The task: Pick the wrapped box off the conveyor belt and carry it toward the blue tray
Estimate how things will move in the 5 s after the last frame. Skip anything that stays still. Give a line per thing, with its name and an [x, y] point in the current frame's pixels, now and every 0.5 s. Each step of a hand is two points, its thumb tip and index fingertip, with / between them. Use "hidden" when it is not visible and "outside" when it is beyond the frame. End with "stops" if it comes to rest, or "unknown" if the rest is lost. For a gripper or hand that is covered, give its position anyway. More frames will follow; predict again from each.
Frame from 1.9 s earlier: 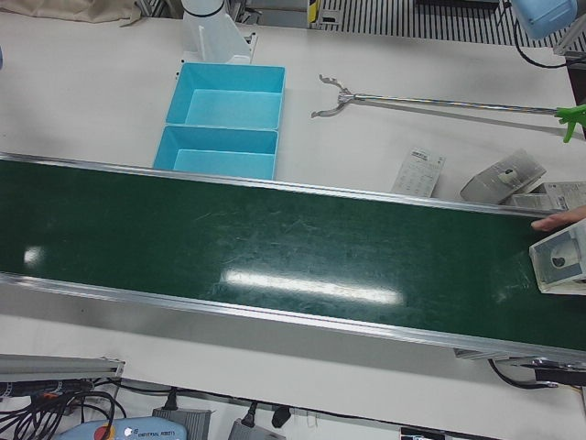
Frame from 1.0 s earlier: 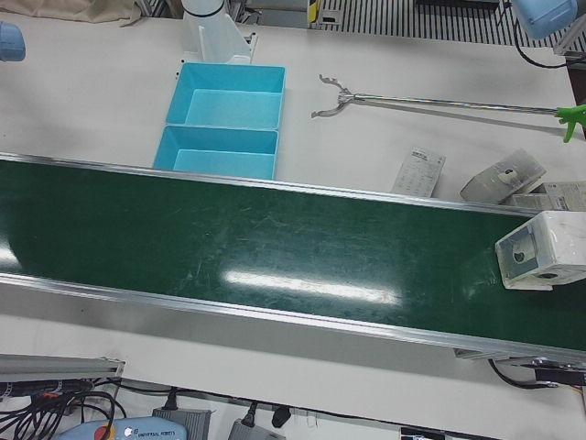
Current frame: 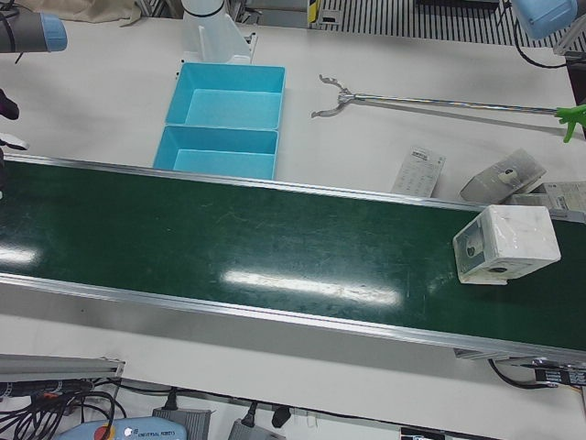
white plastic-wrapped box: [504, 245] [481, 242] [458, 240] [436, 237] [413, 234] [391, 232] [368, 229] [345, 227] [321, 224] [297, 221] [274, 218]
five-fingered robot hand: [15, 115]/[27, 147] [13, 115]/[25, 143] [12, 114]/[22, 139] [10, 113]/[20, 135] [5, 112]/[15, 133] stops

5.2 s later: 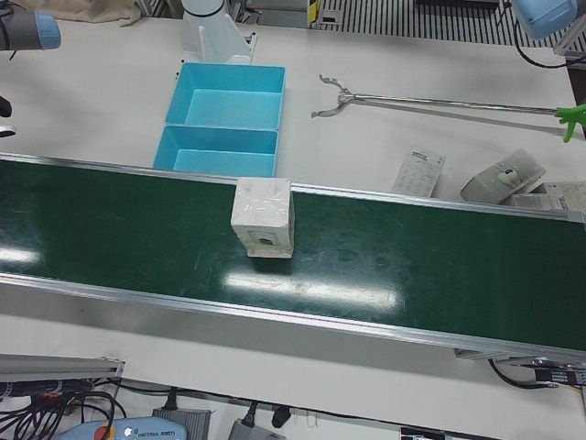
white plastic-wrapped box: [265, 217] [243, 215] [222, 212] [201, 210] [179, 207] [158, 205] [138, 203] [117, 200] [96, 198] [75, 195] [78, 175]
five-fingered robot hand: [7, 114]/[16, 133] [8, 113]/[12, 126] [9, 113]/[9, 119] [9, 114]/[15, 130] [9, 116]/[24, 149] [10, 116]/[27, 151] [11, 116]/[26, 144] [14, 117]/[27, 139] [26, 121]/[44, 144] [38, 124]/[61, 149] [54, 115]/[74, 147]

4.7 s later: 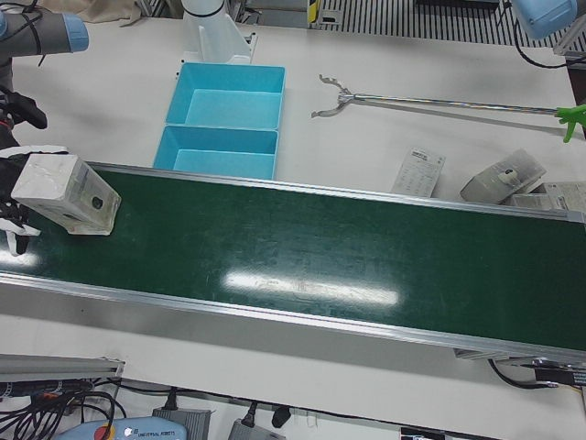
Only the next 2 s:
white plastic-wrapped box: [68, 194] [84, 165] [100, 135] [118, 108] [145, 109]
five-fingered robot hand: [42, 126]/[67, 151] [61, 110]/[79, 144] [80, 94]/[91, 137] [99, 80]/[105, 132] [125, 80]/[143, 139]

